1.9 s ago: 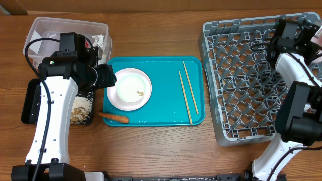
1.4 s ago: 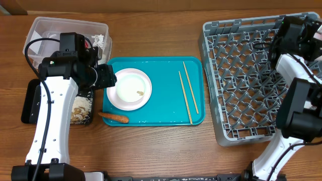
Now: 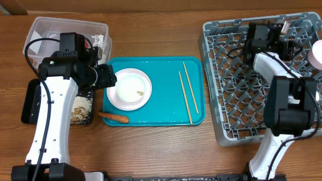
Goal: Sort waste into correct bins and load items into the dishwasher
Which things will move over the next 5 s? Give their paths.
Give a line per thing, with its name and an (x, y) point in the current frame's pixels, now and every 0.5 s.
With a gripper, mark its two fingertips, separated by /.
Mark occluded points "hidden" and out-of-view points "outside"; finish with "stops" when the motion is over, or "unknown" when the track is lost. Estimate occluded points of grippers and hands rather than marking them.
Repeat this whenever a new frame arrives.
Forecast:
robot's right gripper: (286, 51)/(302, 53) (308, 33)/outside outside outside outside outside outside outside outside outside outside

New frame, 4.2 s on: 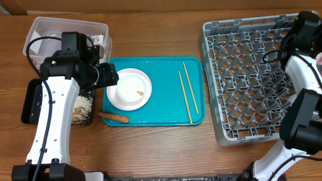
pink bowl: (320, 59) (318, 58) (313, 56) (301, 53) (299, 52) (297, 52) (296, 52) (299, 57) stops
robot's right gripper: outside outside (315, 46)/(316, 46) (296, 49)/(301, 47) (272, 61)/(280, 61) (244, 104)/(244, 104) (226, 114)/(226, 114) (216, 109)/(217, 109) (223, 111)/(225, 112) (229, 113)/(232, 113) (234, 117)/(238, 118)

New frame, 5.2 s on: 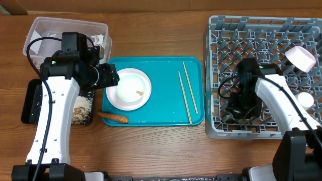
wooden chopstick: (185, 98) (185, 98) (185, 98) (185, 98) (184, 98) (190, 98) (202, 98) (214, 98) (216, 99) (214, 101) (214, 101)
robot's right gripper: (235, 117)/(239, 118) (237, 117)/(240, 118) (220, 69)/(229, 70) (186, 85)/(195, 83) (183, 97)/(191, 95) (185, 102)/(185, 101) (198, 80)/(198, 80) (223, 92)/(224, 92) (218, 85)/(226, 85) (189, 79)/(200, 77) (189, 95)/(199, 92)

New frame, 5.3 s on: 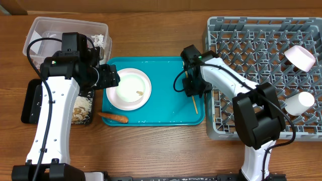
wooden chopstick: (190, 87) (189, 88) (187, 90) (185, 91) (194, 89) (212, 84) (219, 88) (216, 96) (216, 96) hidden hidden
white bowl: (131, 88) (131, 88) (131, 88) (131, 88) (131, 88) (131, 88) (131, 88) (131, 88) (131, 88) (133, 90) (142, 89)
robot's left gripper: (100, 84)/(119, 79) (100, 84)/(119, 79) (100, 84)/(119, 79) (100, 84)/(119, 79) (100, 84)/(119, 79) (100, 84)/(119, 79) (100, 84)/(119, 80) (100, 84)/(119, 80) (68, 100)/(90, 86) (65, 102)/(87, 86) (64, 102)/(87, 86)
robot's right gripper: (190, 95)/(199, 92) (193, 95)/(202, 93) (190, 96)/(199, 94) (187, 99)/(189, 99) (188, 102)/(188, 102) (216, 82)/(216, 82) (219, 94)/(224, 94) (193, 72)/(201, 70) (150, 83)/(157, 79) (147, 92)/(150, 91) (155, 87)/(155, 87)

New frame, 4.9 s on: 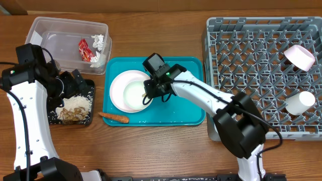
white bowl: (138, 95) (180, 54) (236, 46) (268, 50) (290, 54) (272, 58) (262, 68) stops
pale pink plate: (132, 91) (132, 91) (132, 91) (132, 91) (132, 91) (132, 91) (132, 91) (132, 91) (132, 91) (132, 91) (138, 91)
robot's right gripper: (153, 90)/(153, 90) (208, 47)/(208, 47) (298, 38)/(298, 38) (308, 53)/(308, 53) (293, 61)/(293, 61) (274, 64)/(275, 64) (256, 76)/(260, 76) (251, 67)/(265, 68) (176, 71)/(189, 69) (151, 90)/(162, 87) (160, 92)/(161, 92)

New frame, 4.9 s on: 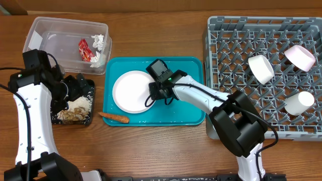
pale pink plate: (135, 92) (152, 89) (201, 43) (260, 32) (242, 46) (227, 58) (222, 62) stops
robot's left gripper: (69, 104)/(90, 89) (69, 104)/(90, 89) (69, 104)/(90, 89) (69, 104)/(90, 89) (69, 104)/(90, 88) (69, 104)/(91, 89) (72, 104)/(93, 89) (100, 110)/(121, 98) (114, 113)/(133, 99) (112, 113)/(130, 97) (113, 117)/(130, 101)
robot's right gripper: (157, 93)/(160, 92) (175, 83)/(175, 83) (242, 40)/(242, 40) (275, 48)/(275, 48) (250, 55)/(250, 55) (228, 66)/(232, 66) (205, 70)/(227, 69) (209, 77)/(231, 77) (239, 79)/(260, 86) stops

